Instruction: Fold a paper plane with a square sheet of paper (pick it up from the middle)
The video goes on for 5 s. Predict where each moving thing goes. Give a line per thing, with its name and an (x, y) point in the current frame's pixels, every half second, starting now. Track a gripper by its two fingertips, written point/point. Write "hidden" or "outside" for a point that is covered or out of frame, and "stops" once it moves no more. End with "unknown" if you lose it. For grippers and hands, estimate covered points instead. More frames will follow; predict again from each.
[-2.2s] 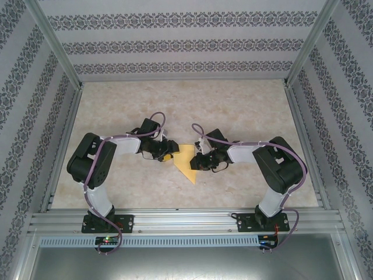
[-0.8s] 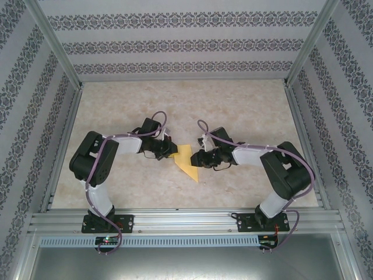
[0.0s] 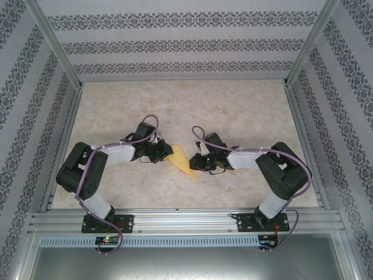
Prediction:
yellow folded paper: (180, 159) (180, 159) (180, 159) (180, 159) (179, 158) (177, 158) (174, 157) (172, 158) stops
robot's left gripper: (172, 155)/(173, 154) (173, 155)/(174, 154) (173, 154)/(174, 154) (173, 154)/(174, 154) (173, 154)/(174, 153) (159, 150)/(167, 145) (156, 158)/(164, 153) (160, 153)/(170, 145) (164, 156)/(167, 154) (164, 157)/(165, 157) (165, 157)/(165, 157)
robot's right gripper: (190, 166)/(193, 167) (193, 162)/(198, 162) (183, 174)/(189, 167) (181, 171)/(185, 166) (183, 167)/(184, 166) (182, 168)/(182, 167) (177, 165)/(177, 165) (176, 169)/(176, 169) (175, 170)/(176, 170) (174, 175)/(177, 172) (179, 176)/(181, 172)

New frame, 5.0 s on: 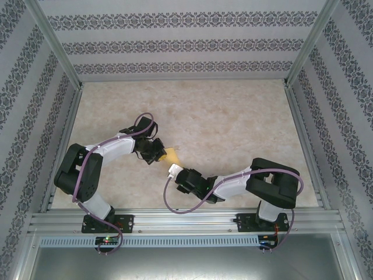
robot's left gripper: (165, 157)/(165, 157) (165, 157)/(165, 157) (164, 158)/(165, 157) (154, 150)/(163, 143) (142, 147)/(157, 138) (138, 148)/(153, 139) (136, 151)/(152, 142) (136, 153)/(152, 145) (136, 154)/(152, 146) (150, 157)/(161, 151) (165, 159)/(174, 154)
robot's right gripper: (179, 176)/(181, 172) (178, 174)/(181, 170) (178, 172)/(178, 172) (178, 172)/(178, 172) (177, 172)/(178, 172) (177, 172)/(177, 172) (177, 172)/(177, 172) (177, 171)/(177, 171) (177, 169)/(178, 169) (176, 168)/(176, 168) (175, 166)/(176, 166)

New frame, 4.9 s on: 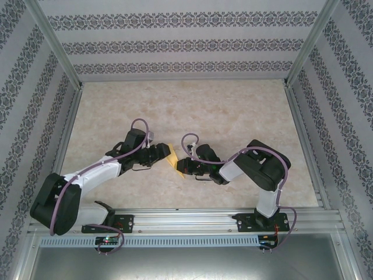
robot's left gripper: (161, 158)/(170, 153) (170, 159)/(179, 155) (173, 157)/(182, 153) (173, 158)/(182, 154) (172, 156)/(182, 152) (173, 154)/(183, 150) (171, 156)/(181, 151) stops
robot's right gripper: (175, 166)/(176, 167) (175, 166)/(176, 166) (176, 166)/(176, 166) (176, 165)/(177, 166) (179, 167)/(179, 168) (179, 168)/(179, 168) (179, 168)/(179, 168) (179, 170)/(181, 171) (183, 172)/(183, 173) (178, 166)/(178, 166) (178, 171)/(178, 171)

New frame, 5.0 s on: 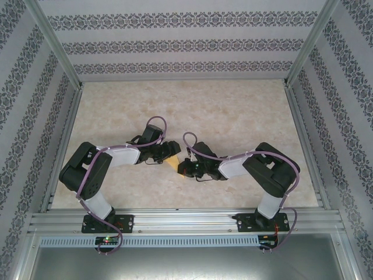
robot's left gripper: (170, 156)/(179, 151) (170, 156)/(179, 151) (170, 156)/(179, 151) (170, 156)/(179, 151) (170, 154)/(182, 148) (175, 154)/(186, 149) (173, 152)/(183, 147) (168, 153)/(174, 149) (160, 150)/(166, 146) (149, 144)/(154, 138) (163, 143)/(168, 139)
robot's right gripper: (178, 171)/(178, 172) (180, 173)/(180, 173) (173, 165)/(174, 165) (175, 170)/(175, 170) stops

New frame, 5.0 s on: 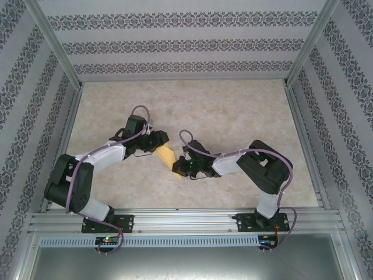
yellow folded paper: (167, 157) (167, 158) (168, 159) (166, 157) (165, 158) (164, 159) (165, 158) (167, 156) (173, 152) (186, 142) (186, 142)
robot's left gripper: (163, 143)/(168, 139) (164, 150)/(169, 147) (164, 150)/(169, 146) (153, 134)/(169, 128) (148, 156)/(161, 152) (144, 163)/(154, 160) (145, 162)/(154, 159) (145, 161)/(154, 158) (134, 152)/(144, 148) (130, 155)/(140, 150) (113, 151)/(132, 143)
robot's right gripper: (173, 171)/(173, 171) (173, 171)/(173, 172) (181, 181)/(181, 181) (191, 160)/(198, 162) (179, 159)/(186, 160) (170, 161)/(177, 162) (166, 164)/(170, 164) (167, 166)/(169, 165) (183, 146)/(183, 146) (190, 147)/(191, 146) (197, 125)/(208, 125)

